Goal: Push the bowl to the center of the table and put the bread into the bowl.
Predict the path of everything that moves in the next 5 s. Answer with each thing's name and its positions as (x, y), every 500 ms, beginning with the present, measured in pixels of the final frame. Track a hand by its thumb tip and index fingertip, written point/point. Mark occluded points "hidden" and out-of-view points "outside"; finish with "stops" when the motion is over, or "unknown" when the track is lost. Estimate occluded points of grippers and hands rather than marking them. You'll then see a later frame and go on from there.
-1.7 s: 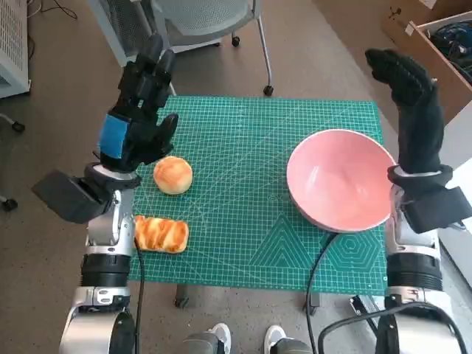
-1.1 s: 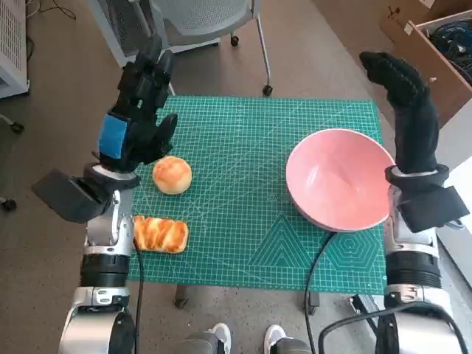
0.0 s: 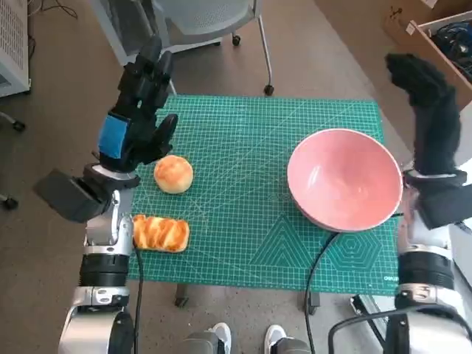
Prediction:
pink bowl: (342, 181) (342, 181) (342, 181) (342, 181) (340, 179) (333, 174) (317, 169) (298, 169) (278, 172) (271, 175) (272, 176)
left robot hand: (173, 117)/(167, 54) (173, 119)/(167, 57) (172, 119)/(167, 58) (169, 118)/(164, 58) (162, 118)/(158, 60) (157, 119)/(151, 62) (150, 121)/(142, 64) (145, 124)/(136, 67) (142, 126)/(133, 71) (141, 126)/(131, 72) (143, 130)/(127, 73)
right robot hand: (452, 90)/(389, 58) (469, 103)/(419, 77) (468, 106)/(432, 90) (457, 115)/(424, 109) (436, 125)/(406, 124) (416, 131)/(387, 132) (393, 127)/(366, 129) (371, 121)/(344, 123) (344, 117)/(320, 121) (332, 115)/(310, 119) (365, 97)/(336, 96)

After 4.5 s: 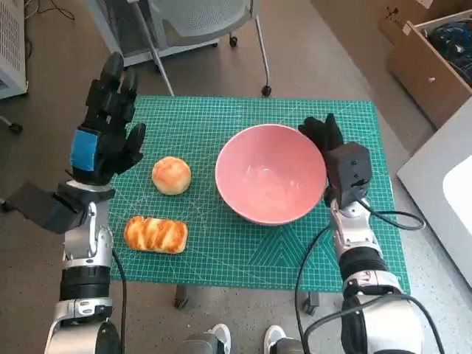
long striped bread: (156, 235) (156, 235) (156, 235) (156, 235) (156, 235) (156, 235) (157, 232) (159, 228) (160, 219) (156, 230) (155, 229)
left robot hand: (141, 126)/(131, 72) (142, 128)/(128, 72) (145, 163)/(124, 87) (151, 205)/(153, 133) (150, 220)/(161, 156) (148, 235)/(169, 179) (149, 241)/(173, 190) (150, 242)/(175, 193) (154, 237)/(176, 193) (156, 246)/(175, 209) (155, 248)/(177, 210)
right robot hand: (330, 116)/(308, 120) (359, 99)/(333, 100) (442, 68)/(384, 44) (448, 80)/(386, 51) (452, 78)/(388, 51) (457, 76)/(389, 51) (459, 75)/(389, 51) (459, 75)/(388, 51) (460, 75)/(387, 51) (460, 74)/(387, 50) (456, 74)/(385, 51)

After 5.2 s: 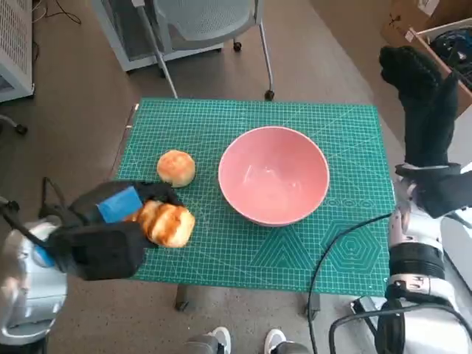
long striped bread: (157, 222) (195, 185) (234, 148) (248, 166) (263, 184) (268, 188) stops
left robot hand: (153, 244)/(179, 203) (188, 209)/(216, 164) (223, 174)/(254, 125) (239, 183)/(269, 132) (255, 192)/(284, 138) (252, 191)/(283, 128) (220, 178)/(250, 99) (183, 165)/(199, 74) (168, 177)/(179, 92) (165, 186)/(175, 114) (162, 194)/(172, 136)
right robot hand: (454, 74)/(384, 52) (447, 76)/(379, 52) (440, 77)/(375, 52) (445, 82)/(379, 56) (449, 87)/(383, 60) (447, 89)/(383, 62) (442, 88)/(379, 64) (437, 88)/(376, 65) (433, 87)/(371, 64) (435, 85)/(371, 62) (436, 83)/(370, 60)
human hand: outside outside outside outside (50, 207)/(65, 199) (123, 164)/(143, 155) (154, 166)/(175, 154) (149, 161)/(168, 149) (108, 143)/(126, 137) (59, 143)/(73, 141) (10, 143)/(20, 146)

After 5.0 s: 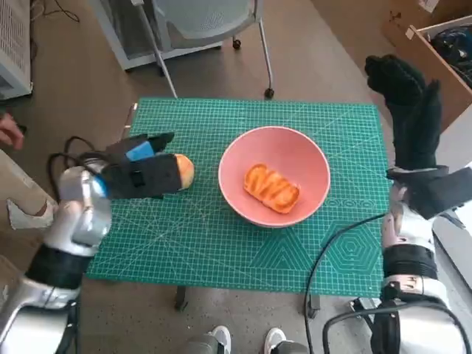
round bread bun: (174, 173) hidden (173, 170) (172, 160) (185, 139) (217, 142) (257, 169) (260, 175) stops
left robot hand: (162, 194)/(172, 136) (171, 187)/(183, 138) (171, 188)/(189, 148) (173, 176)/(189, 146) (185, 157)/(203, 122) (214, 163)/(236, 123) (252, 187)/(279, 153) (252, 194)/(283, 158) (251, 193)/(280, 140) (263, 179)/(277, 110) (220, 118)/(218, 49)
right robot hand: (436, 83)/(370, 60) (439, 80)/(372, 58) (440, 79)/(375, 56) (443, 81)/(378, 56) (442, 80)/(378, 56) (440, 82)/(376, 56) (438, 83)/(374, 58) (439, 89)/(376, 63) (442, 90)/(379, 63) (437, 89)/(375, 63) (433, 82)/(366, 53)
human hand: (10, 143)/(20, 146) (21, 154)/(32, 159) (18, 150)/(30, 154) (21, 153)/(32, 157) (21, 151)/(32, 155) (20, 152)/(32, 156) (15, 155)/(27, 160) (8, 164)/(19, 169) (4, 194)/(14, 200) outside outside

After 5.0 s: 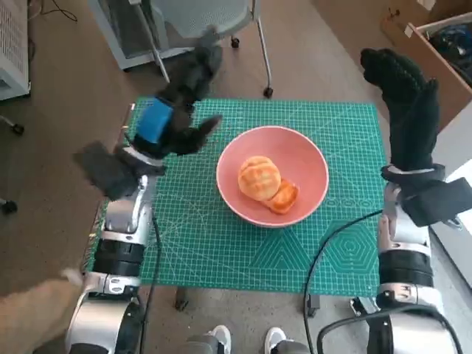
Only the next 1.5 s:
left robot hand: (220, 118)/(218, 49) (187, 103)/(189, 34) (185, 103)/(187, 31) (185, 103)/(187, 30)
right robot hand: (433, 82)/(366, 53) (426, 79)/(354, 47) (418, 78)/(347, 46) (417, 77)/(345, 45)

